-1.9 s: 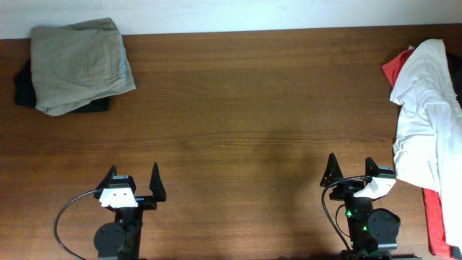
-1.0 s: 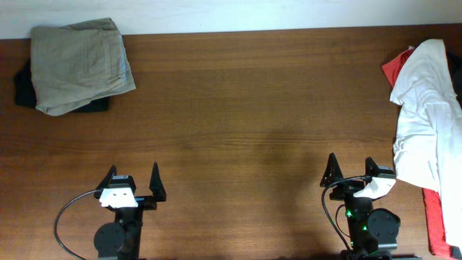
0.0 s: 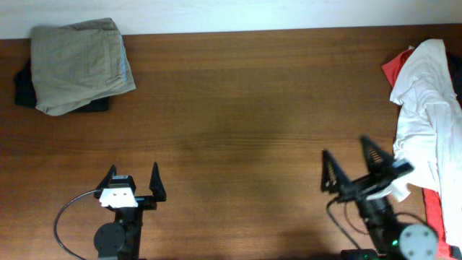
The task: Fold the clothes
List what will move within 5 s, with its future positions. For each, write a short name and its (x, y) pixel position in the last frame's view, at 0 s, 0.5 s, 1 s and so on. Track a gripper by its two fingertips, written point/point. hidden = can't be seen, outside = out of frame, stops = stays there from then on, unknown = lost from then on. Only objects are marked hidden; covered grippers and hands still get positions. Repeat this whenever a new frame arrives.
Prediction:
white printed T-shirt: (430, 130) (430, 130) (430, 130) (430, 130) (430, 130) (430, 130) (368, 132) (281, 134) (261, 135) (245, 136) (245, 136)
robot's right gripper: (326, 149)/(361, 136) (391, 59)/(428, 73) (381, 91)/(409, 108) (374, 87)/(396, 107) (391, 94)/(404, 106) (395, 98)/(396, 98) (377, 44)/(377, 44) (161, 96)/(170, 94) (276, 67)/(307, 79) (331, 119)/(365, 140) (292, 171)/(325, 186)

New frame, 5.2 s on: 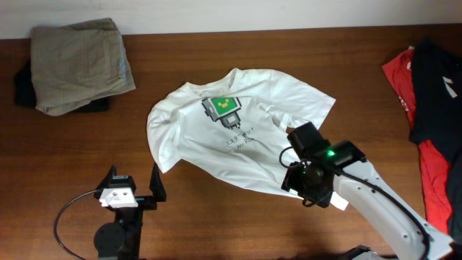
white printed T-shirt: (245, 136) (245, 136) (245, 136) (245, 136) (245, 136) (245, 136) (245, 136) (245, 136) (240, 139) (226, 177) (220, 172)
robot's left gripper: (116, 167)/(154, 165) (116, 167)/(154, 165) (116, 167)/(154, 165) (121, 160)/(161, 164) (150, 130)/(183, 136) (140, 169)/(167, 153) (145, 166)/(160, 158) (155, 162)/(155, 162) (123, 139)/(123, 139) (48, 192)/(48, 192) (97, 96)/(97, 96)
robot's right gripper: (288, 187)/(310, 197) (295, 186)/(313, 192) (300, 183)/(303, 184) (302, 182)/(302, 182) (302, 181)/(302, 181) (303, 181)/(303, 181) (303, 181)/(303, 181) (304, 183)/(305, 183) (328, 151)/(328, 151) (420, 146)/(421, 147) (340, 87)/(340, 87)

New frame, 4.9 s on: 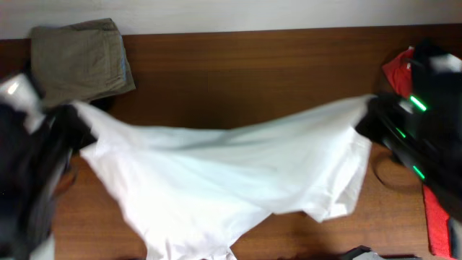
white printed T-shirt: (220, 178) (219, 152) (219, 152) (219, 152) (219, 152) (219, 152) (219, 152) (224, 158) (231, 168) (231, 147) (231, 127)
robot's left gripper: (81, 112)/(81, 112) (123, 105)/(144, 93) (125, 110)/(146, 98) (125, 110)/(146, 99) (132, 110)/(147, 102) (142, 110)/(156, 100) (151, 103)/(151, 103) (129, 83)/(129, 83) (36, 153)/(36, 153) (118, 29)/(118, 29) (140, 63)/(168, 50)
robot's right gripper: (366, 99)/(367, 99) (310, 82)/(336, 91) (297, 105)/(318, 106) (294, 119)/(309, 117) (297, 115)/(302, 115) (297, 115)/(302, 114) (301, 116)/(301, 116) (339, 77)/(340, 77) (453, 110)/(453, 110) (366, 42)/(366, 42) (357, 60)/(388, 78)

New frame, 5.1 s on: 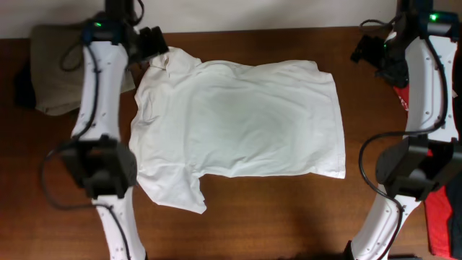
white printed T-shirt: (231, 123) (231, 123) (231, 123) (232, 123) (230, 126) (227, 129) (228, 132) (229, 140) (231, 138) (232, 133) (232, 131)
robot's left gripper: (132, 61)/(163, 47) (96, 96)/(138, 79) (140, 209)/(169, 192) (154, 209)/(174, 196) (155, 202)/(155, 202) (147, 196)/(147, 196) (147, 198)/(147, 198) (139, 189)/(139, 189) (137, 158)/(137, 158) (148, 132)/(148, 132) (127, 109)/(150, 94)
robot's right gripper: (351, 63)/(383, 81) (363, 71)/(400, 92) (351, 109)/(387, 128) (349, 112)/(384, 131) (334, 146)/(366, 164) (320, 174)/(337, 190) (331, 180)/(338, 186) (349, 171)/(349, 171) (360, 163)/(360, 163) (348, 145)/(348, 145) (346, 89)/(375, 110)

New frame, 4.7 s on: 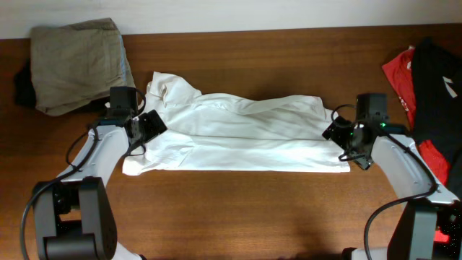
white printed T-shirt: (232, 131) (232, 131) (232, 131) (232, 131) (232, 131) (232, 131) (232, 131) (233, 131) (235, 135) (237, 143) (236, 144)
robot's left gripper: (133, 141)/(157, 125) (152, 89)/(175, 77) (159, 91)/(175, 84) (167, 92)/(172, 90) (169, 91)/(170, 91) (169, 93)/(170, 93) (169, 94)/(170, 94) (168, 90)/(168, 90) (158, 120)/(158, 120) (156, 139)/(156, 139) (131, 156)/(163, 146)
robot's right gripper: (331, 134)/(354, 154) (337, 99)/(366, 118) (329, 113)/(357, 130) (329, 110)/(357, 126) (312, 107)/(334, 121) (319, 83)/(346, 92) (308, 97)/(317, 100) (330, 80)/(330, 80) (348, 99)/(348, 99) (345, 118)/(345, 118) (340, 137)/(358, 145)

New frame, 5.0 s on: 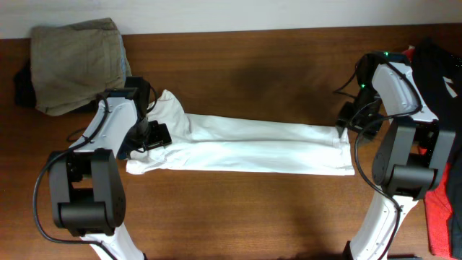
white printed T-shirt: (236, 144) (236, 144) (236, 144) (236, 142) (235, 140) (235, 140) (235, 141) (237, 140) (229, 140) (226, 140) (225, 141)
robot's left gripper: (131, 156)/(163, 146) (156, 118)/(160, 117) (163, 139)/(164, 139) (107, 148)/(107, 148) (94, 132)/(124, 115) (94, 132)/(125, 115) (95, 132)/(125, 115) stops
robot's right gripper: (340, 137)/(358, 145) (337, 138)/(338, 139) (322, 150)/(322, 150) (325, 132)/(325, 132) (359, 111)/(388, 127) (326, 132)/(347, 146) (344, 145)/(344, 145) (288, 129)/(289, 129) (255, 137)/(257, 137) (240, 139)/(252, 139) (242, 154)/(248, 154)

